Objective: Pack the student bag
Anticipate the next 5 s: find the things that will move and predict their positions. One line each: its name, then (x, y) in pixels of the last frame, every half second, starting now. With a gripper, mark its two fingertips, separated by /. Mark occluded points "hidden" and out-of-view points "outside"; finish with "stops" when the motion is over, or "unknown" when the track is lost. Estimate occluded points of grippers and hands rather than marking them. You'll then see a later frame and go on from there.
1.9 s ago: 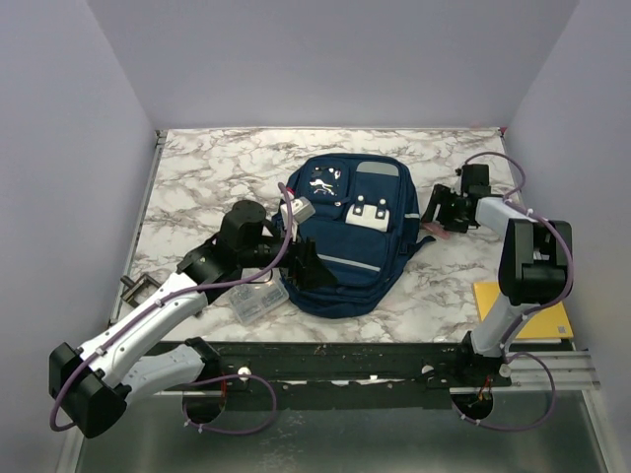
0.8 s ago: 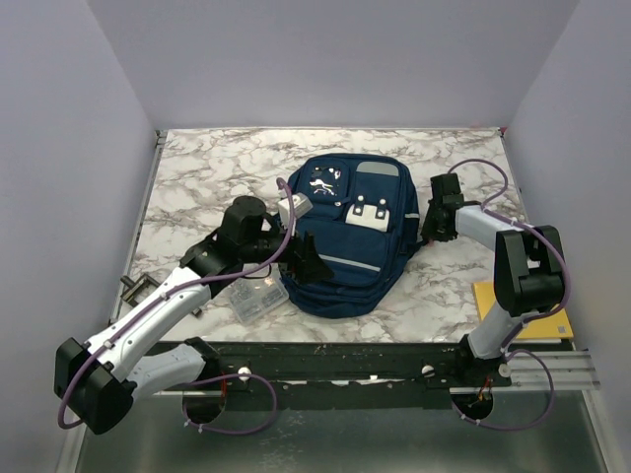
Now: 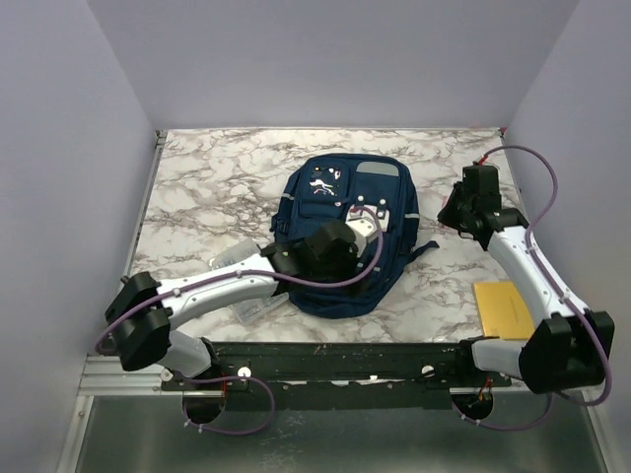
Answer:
navy blue backpack: (346, 234) (346, 234) (342, 226) (341, 226) (341, 225) (341, 225) (339, 223) (335, 219) (336, 216) (339, 212) (339, 211)
small pink eraser: hidden (439, 232) (414, 264) (382, 287) (373, 283) (367, 280) (360, 269) (355, 267) hidden hidden hidden
robot's left gripper: (347, 267)/(367, 284) (354, 265)/(375, 286) (366, 268)/(366, 268) (362, 255)/(362, 255) (359, 252)/(359, 252) (359, 251)/(359, 251) (358, 254)/(358, 254) (358, 250)/(358, 250) (359, 249)/(359, 249) (364, 248)/(376, 260) (330, 243)/(345, 253)
robot's right gripper: (443, 217)/(448, 219) (435, 240)/(440, 242) (409, 265)/(414, 267) (382, 295)/(387, 295) (370, 288)/(374, 289) (368, 288)/(371, 289) (357, 271)/(360, 273) (358, 248)/(362, 249) (361, 241)/(365, 241) (372, 223)/(376, 226) (372, 229)/(383, 236)

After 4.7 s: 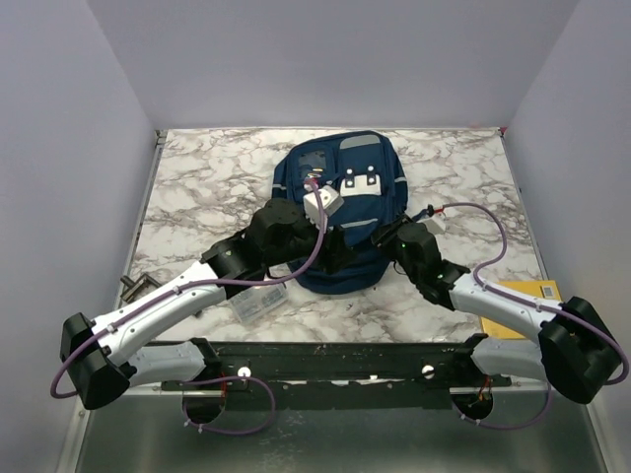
robot's left gripper: (342, 242)/(357, 254) (333, 246)/(347, 256) (327, 245)/(342, 255) (315, 245)/(332, 253) (302, 249)/(319, 259) (298, 253)/(315, 264) (293, 255)/(311, 265) (294, 256)/(311, 267) (274, 245)/(292, 238) (306, 246)/(318, 231) (323, 243)/(329, 230)
robot's right gripper: (373, 227)/(381, 234) (373, 233)/(375, 234) (360, 237)/(364, 239) (352, 266)/(360, 267) (330, 265)/(342, 268) (335, 257)/(344, 261) (330, 250)/(343, 255) (331, 250)/(340, 252) (350, 247)/(350, 247) (355, 243)/(356, 243) (362, 245)/(366, 246)

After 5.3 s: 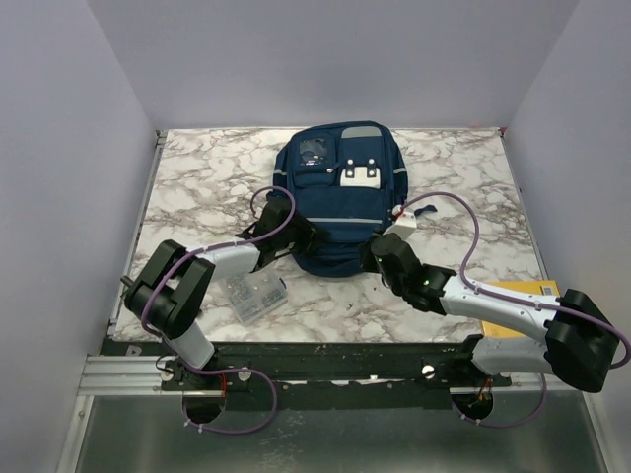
robot's left gripper: (323, 241)/(328, 232) (326, 234)/(326, 234) (327, 228)/(327, 228) (327, 229)/(327, 229) (325, 242)/(329, 231) (326, 243)/(333, 225) (323, 235)/(330, 220) (327, 226)/(327, 226) (327, 223)/(327, 223) (328, 228)/(328, 228) (326, 228)/(326, 228)
robot's right gripper: (360, 247)/(364, 247) (346, 250)/(364, 252) (342, 242)/(354, 244) (344, 236)/(357, 240) (363, 226)/(370, 234) (365, 227)/(365, 227) (362, 226)/(362, 226) (359, 230)/(364, 233) (343, 240)/(353, 242) (339, 236)/(349, 239) (346, 235)/(346, 235)

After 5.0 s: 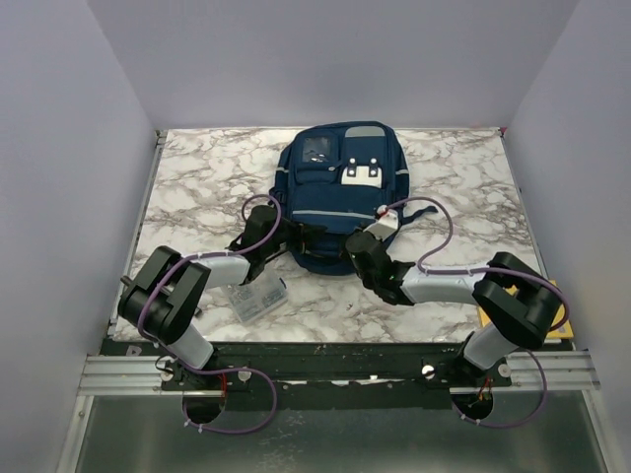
navy blue backpack: (340, 197) (336, 199) (330, 196) stops
yellow notebook: (521, 309) (521, 309) (521, 309) (521, 309) (521, 309) (521, 309) (516, 299) (506, 284) (461, 247) (430, 228) (431, 228)
robot's left gripper: (326, 228)/(326, 228) (313, 222)/(313, 222) (314, 223)/(314, 223) (311, 224)/(313, 220) (329, 219)/(340, 203) (349, 233)/(357, 228) (351, 237)/(357, 232) (352, 237)/(358, 230) (350, 232)/(357, 223) (357, 225)/(376, 232) (398, 211)/(422, 231)
robot's right gripper: (346, 235)/(346, 235) (381, 228)/(381, 228) (384, 215)/(384, 215) (401, 213)/(435, 214) (532, 256)/(540, 290) (549, 303)/(542, 336) (552, 310)/(544, 341) (537, 282)/(536, 305) (468, 239)/(484, 257) (460, 232)/(477, 254) (478, 218)/(486, 236)

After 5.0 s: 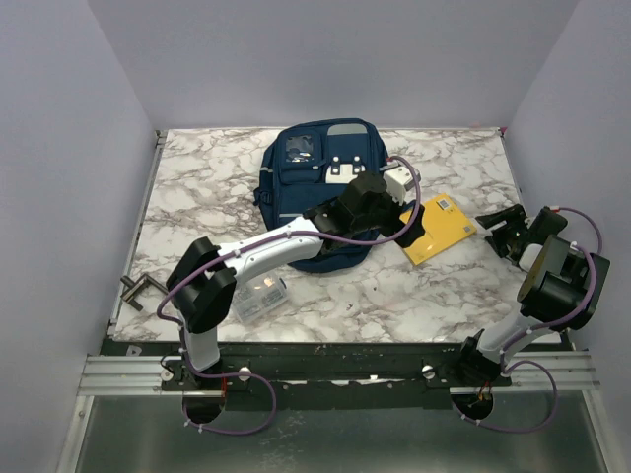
yellow notebook: (431, 228) (431, 228) (431, 228) (430, 227) (427, 226) (426, 226) (420, 237) (412, 244) (404, 248) (400, 249) (397, 245)
robot's left gripper: (398, 210)/(423, 231) (397, 222)/(420, 240) (396, 237)/(419, 254) (392, 250)/(416, 266) (412, 193)/(437, 212) (398, 190)/(425, 201) (395, 224)/(419, 236) (385, 232)/(412, 245) (390, 259)/(414, 282) (356, 255)/(385, 263) (361, 264)/(388, 268)
robot's right gripper: (478, 219)/(486, 237) (471, 219)/(476, 231) (469, 215)/(474, 227) (457, 214)/(459, 224) (462, 218)/(468, 236) (470, 189)/(482, 206) (445, 213)/(455, 225) (434, 223)/(441, 237) (433, 220)/(441, 234) (429, 239)/(441, 254) (427, 237)/(438, 249)

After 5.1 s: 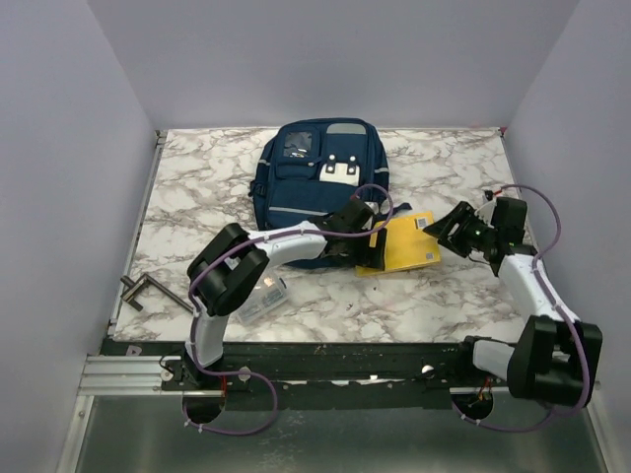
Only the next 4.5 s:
yellow notebook: (396, 243) (378, 235) (357, 236) (353, 250) (362, 251) (373, 244) (385, 229) (398, 213) (414, 204) (424, 217)
robot's left gripper: (358, 265)/(384, 269) (356, 270)/(381, 277) (363, 265)/(385, 281) (332, 253)/(356, 252) (332, 267)/(351, 264) (349, 255)/(350, 255) (351, 253)/(352, 253) (354, 245)/(356, 243) (305, 236)/(323, 246) (286, 237)/(304, 252)
robot's right gripper: (424, 229)/(436, 240) (383, 212)/(391, 220) (366, 221)/(370, 231) (357, 246)/(361, 257) (351, 266)/(355, 278) (351, 270)/(355, 283) (369, 259)/(370, 277) (380, 238)/(379, 239) (409, 210)/(411, 211) (416, 235)/(419, 236)

